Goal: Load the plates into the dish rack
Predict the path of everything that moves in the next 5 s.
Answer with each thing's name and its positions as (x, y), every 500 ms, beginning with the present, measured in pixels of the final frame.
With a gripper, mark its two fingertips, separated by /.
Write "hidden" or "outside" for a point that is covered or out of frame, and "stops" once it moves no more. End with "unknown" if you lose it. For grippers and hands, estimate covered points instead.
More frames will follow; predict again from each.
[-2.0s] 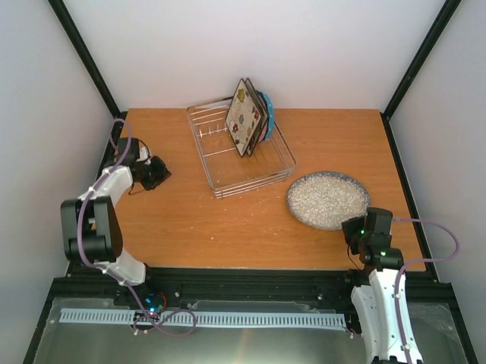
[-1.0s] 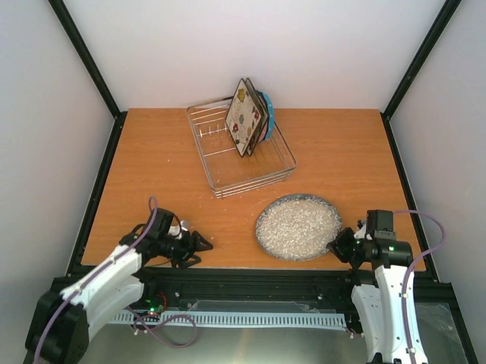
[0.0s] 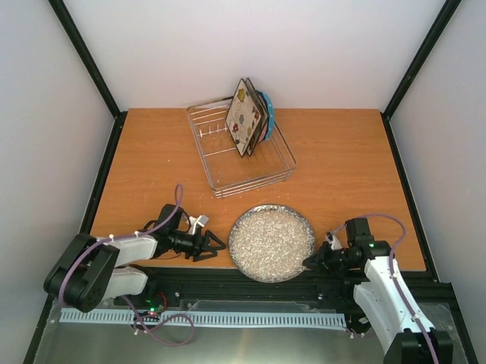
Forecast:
round speckled plate: (272, 243) (264, 242) (260, 240) (257, 237) (244, 244) (241, 236) (244, 227) (249, 224) (253, 218) (255, 217) (257, 213)
robot's left gripper: (217, 254)/(226, 248) (223, 253)/(229, 248) (233, 253)/(237, 248) (232, 248)/(233, 247) (221, 256)/(222, 255) (221, 247)/(222, 245) (220, 243)/(221, 241) (227, 237)/(227, 236) (228, 233)/(229, 231) (231, 231)/(231, 230) (232, 229)/(232, 228)
robot's right gripper: (304, 264)/(304, 264) (298, 258)/(298, 258) (292, 258)/(292, 258) (292, 258)/(292, 258) (286, 243)/(295, 246) (292, 228)/(302, 232) (293, 208)/(301, 215) (290, 197)/(297, 206) (290, 204)/(297, 214) (283, 210)/(288, 218) (282, 213)/(282, 215)

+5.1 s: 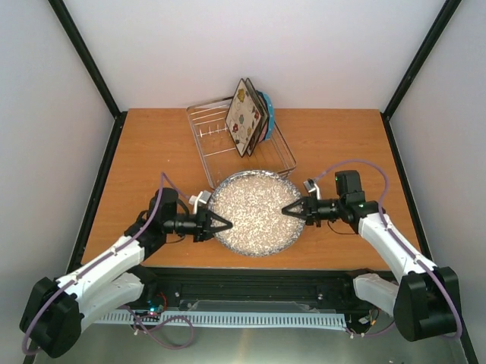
round speckled plate: (257, 213) (260, 160) (253, 115) (219, 94) (227, 93) (235, 91) (234, 93) (230, 96) (229, 102) (229, 108) (229, 114)
robot's left gripper: (232, 227)/(233, 226) (219, 165)/(224, 159) (173, 150)/(185, 136) (169, 163)/(183, 145) (162, 166)/(176, 148) (160, 170)/(175, 151) stops
robot's right gripper: (282, 212)/(283, 213) (289, 161)/(289, 161) (274, 116)/(276, 117) (236, 91)/(239, 90) (245, 82)/(247, 81) (244, 92)/(247, 91) (244, 92)/(247, 92) (236, 97)/(239, 97) (236, 103)/(239, 102) (235, 107)/(238, 107) (234, 113)/(237, 113)

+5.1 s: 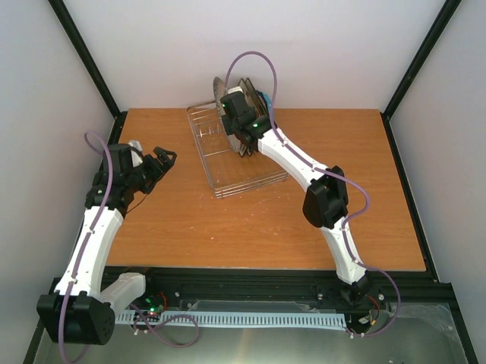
robot's left gripper: (159, 173)/(175, 154) (158, 173)/(175, 154) (159, 173)/(175, 154) (160, 173)/(176, 154) (161, 171)/(177, 152) (163, 170)/(179, 151) (164, 169)/(180, 150) (166, 168)/(182, 150) (156, 156)/(176, 141) (135, 158)/(162, 149) (136, 185)/(164, 182)
robot's right gripper: (235, 114)/(237, 113) (237, 115)/(240, 114) (239, 115)/(242, 114) (241, 114)/(244, 114) (244, 114)/(248, 113) (247, 111)/(255, 110) (249, 112)/(261, 111) (255, 108)/(271, 107) (287, 111)/(325, 109) (337, 139)/(373, 144) (327, 150)/(360, 152)

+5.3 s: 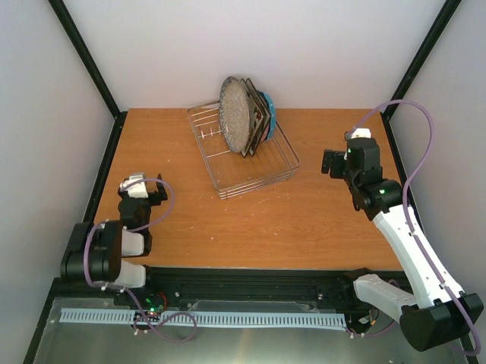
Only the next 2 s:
robot's left gripper: (132, 178)/(160, 175) (142, 163)/(169, 166) stops
robot's right gripper: (328, 153)/(362, 155) (334, 157)/(367, 159) (344, 177)/(373, 182) (334, 177)/(362, 180) (330, 166)/(357, 167)

